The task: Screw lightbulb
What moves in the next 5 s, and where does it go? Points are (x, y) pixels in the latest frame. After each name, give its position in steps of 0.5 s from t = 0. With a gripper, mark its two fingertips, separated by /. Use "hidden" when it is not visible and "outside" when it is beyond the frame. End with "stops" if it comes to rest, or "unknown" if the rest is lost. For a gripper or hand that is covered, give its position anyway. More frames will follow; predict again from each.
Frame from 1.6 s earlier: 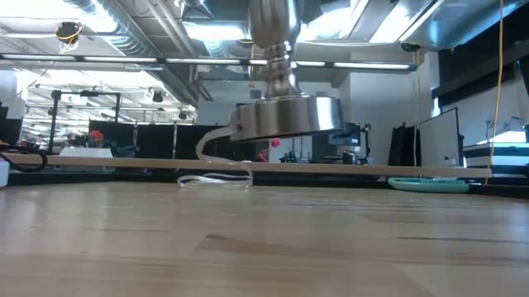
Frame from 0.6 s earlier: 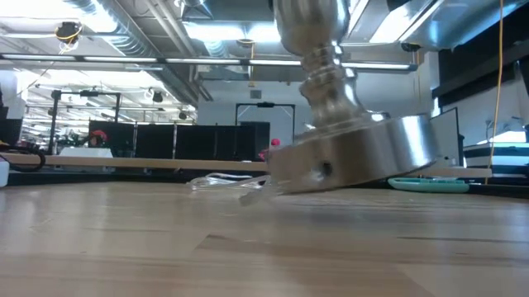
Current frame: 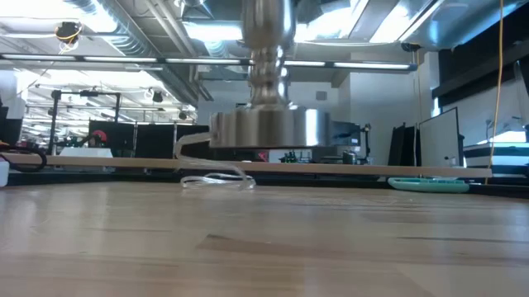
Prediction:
silver metal lamp with cord: (269, 76) (273, 85) (274, 91) (270, 84) (309, 88) (313, 95) (280, 82) (277, 89) (278, 92) (294, 86) (310, 81)
robot's right gripper: outside (239, 12)/(245, 20) (239, 11)/(244, 18) outside outside outside outside (239, 2)/(244, 11) (240, 6)/(245, 14) (238, 4)/(243, 12) outside

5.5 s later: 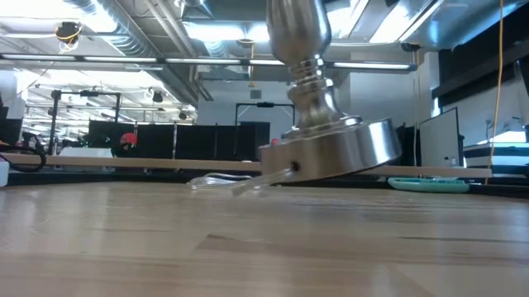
silver metal lamp with cord: (314, 94) (275, 82) (279, 85) (279, 86) (288, 87) (310, 86) (293, 85) (275, 76) (279, 83) (278, 89) (281, 88)
robot's right gripper: outside outside (245, 5)/(251, 13) (245, 8)/(252, 15) outside/(247, 7) outside outside outside outside/(249, 2) (238, 8)/(245, 15) (239, 11)/(246, 18)

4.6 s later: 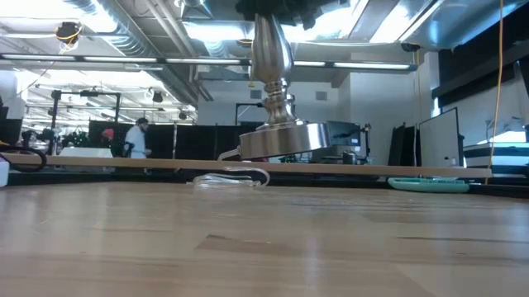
silver metal lamp with cord: (277, 90) (283, 88) (288, 85) (288, 84) (280, 84) (273, 85) (277, 90) (279, 92) (278, 88) (301, 87) (293, 81)
robot's right gripper: (239, 10)/(246, 17) (239, 10)/(245, 17) outside outside outside outside (240, 10)/(246, 16) (242, 14)/(249, 19) outside outside outside

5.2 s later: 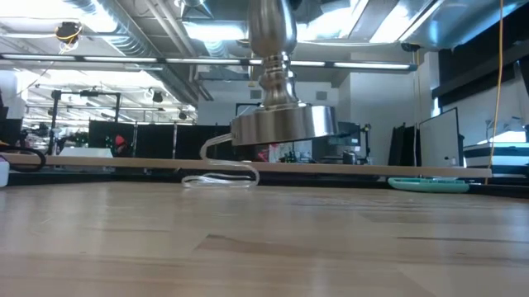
silver metal lamp with cord: (278, 76) (281, 82) (285, 87) (310, 86) (324, 89) (303, 98) (275, 109) (262, 117) stops
robot's left gripper: outside outside outside outside outside outside outside (226, 22)/(221, 11) (238, 40)/(239, 26) (275, 50)/(283, 31) (284, 47)/(288, 41)
robot's right gripper: outside (248, 9)/(255, 14) (249, 12)/(256, 17) outside outside outside outside (214, 21)/(222, 38) (269, 0)/(268, 26) outside/(304, 6) outside

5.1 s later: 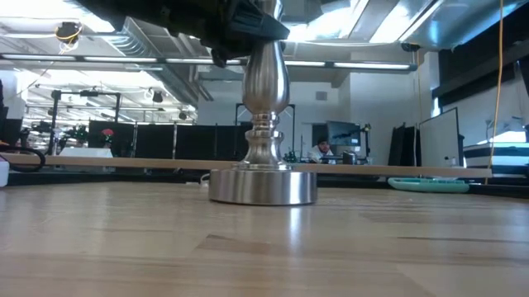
silver metal lamp with cord: (264, 118) (261, 119) (263, 118) (240, 97) (222, 81) (226, 82) (229, 82) (193, 80) (212, 79) (196, 76) (183, 73)
robot's left gripper: (283, 48)/(287, 42) (275, 55)/(282, 50) (276, 54)/(282, 49) outside outside (255, 4)/outside (257, 8)/(264, 3) outside outside outside (238, 1)/outside

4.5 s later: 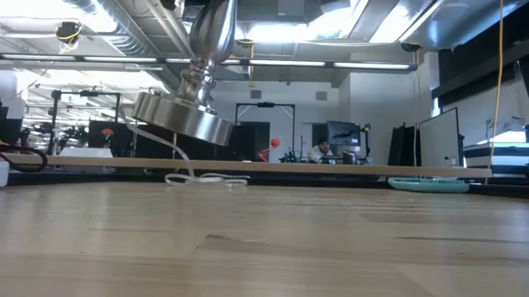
silver metal lamp with cord: (196, 76) (183, 73) (170, 70) (169, 69) (183, 68) (193, 61) (198, 59) (184, 56) (171, 53) (163, 51) (178, 51)
robot's left gripper: outside (238, 1)/outside outside outside outside outside outside outside outside outside outside

